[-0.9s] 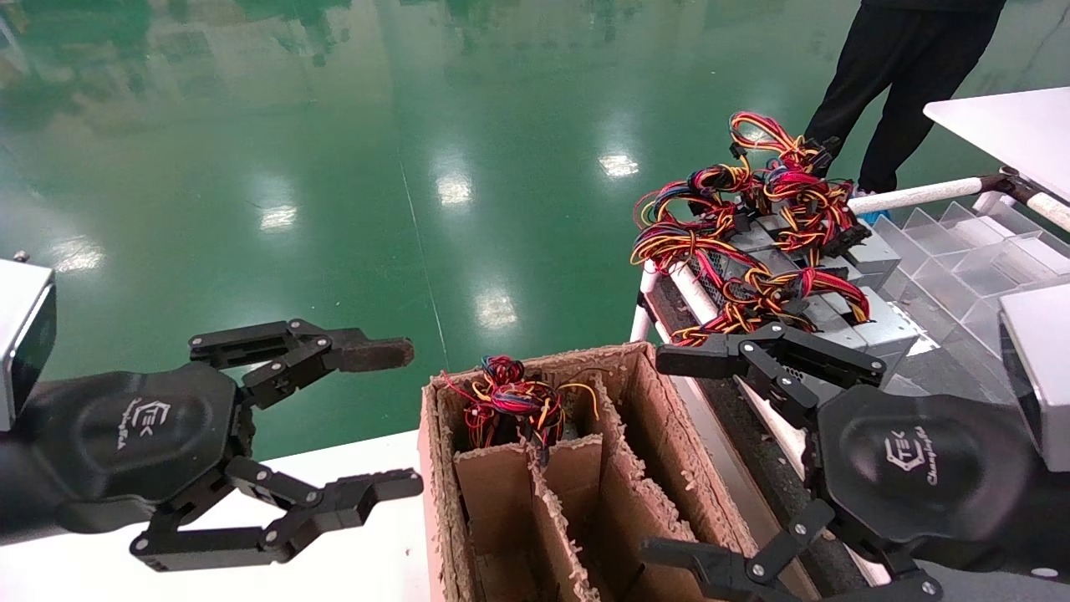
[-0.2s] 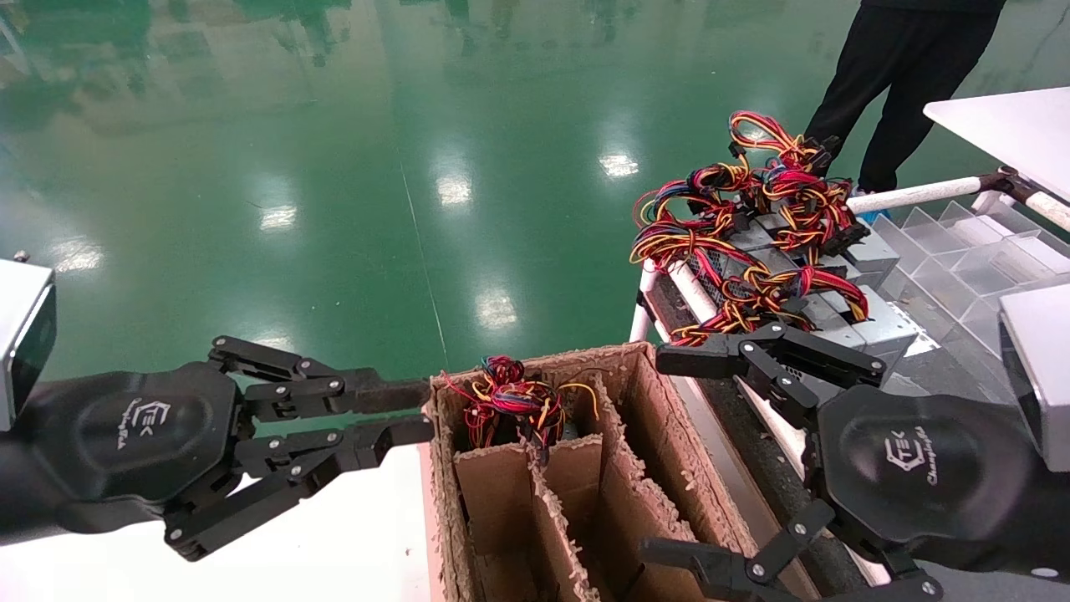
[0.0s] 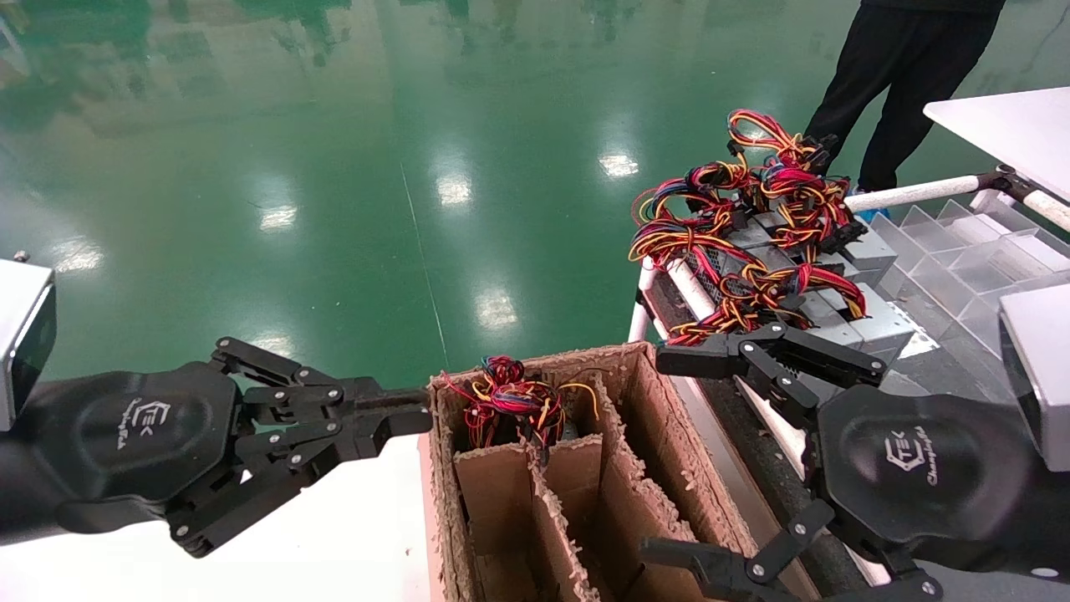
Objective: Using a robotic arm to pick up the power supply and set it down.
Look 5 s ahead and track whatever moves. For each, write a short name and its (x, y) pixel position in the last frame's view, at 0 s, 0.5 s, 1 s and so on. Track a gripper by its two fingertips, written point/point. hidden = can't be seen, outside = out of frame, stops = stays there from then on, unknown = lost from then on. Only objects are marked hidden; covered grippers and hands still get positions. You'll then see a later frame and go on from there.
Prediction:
gray power supply with cables: (550, 423) (550, 423) (550, 423) (550, 423) (550, 423) (550, 423) (550, 423) (550, 423) (550, 423) (553, 420) (569, 378)
robot's left gripper: (432, 423)/(431, 392) (433, 413)/(432, 402) (432, 426)/(431, 390) (421, 465)/(419, 359) (403, 497)/(403, 339) (397, 505)/(398, 334) stops
robot's right gripper: (646, 546)/(655, 395) (646, 546)/(655, 395) (646, 545)/(655, 395) (639, 489)/(656, 365) (614, 446)/(639, 348) (542, 423)/(571, 350) (507, 441)/(531, 370) (508, 433)/(526, 377) (506, 416)/(515, 391) (509, 396)/(513, 387) (533, 302)/(537, 294)

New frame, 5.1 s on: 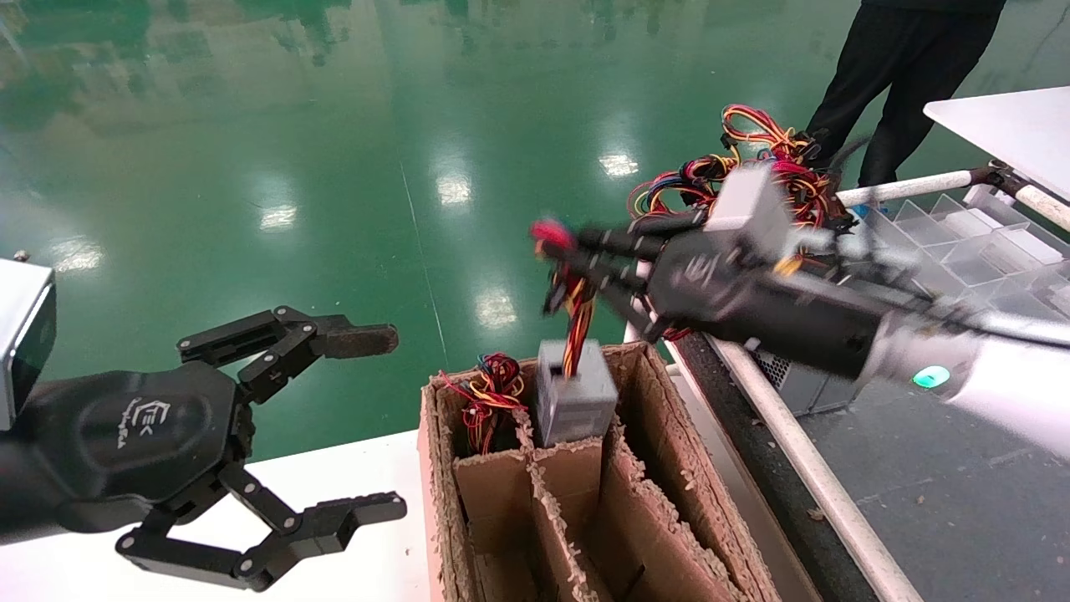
gray power supply with cables: (573, 368) (607, 219) (701, 94) (925, 88) (1026, 210) (972, 301) (911, 299) (889, 292) (880, 293) (871, 294) (871, 294)
robot's right gripper: (542, 271)/(546, 263) (596, 47)/(602, 38) outside outside outside outside (940, 153)/(947, 148) (887, 161)/(893, 156) (877, 165)/(884, 160) (887, 146)/(904, 133) (864, 141)/(904, 108)

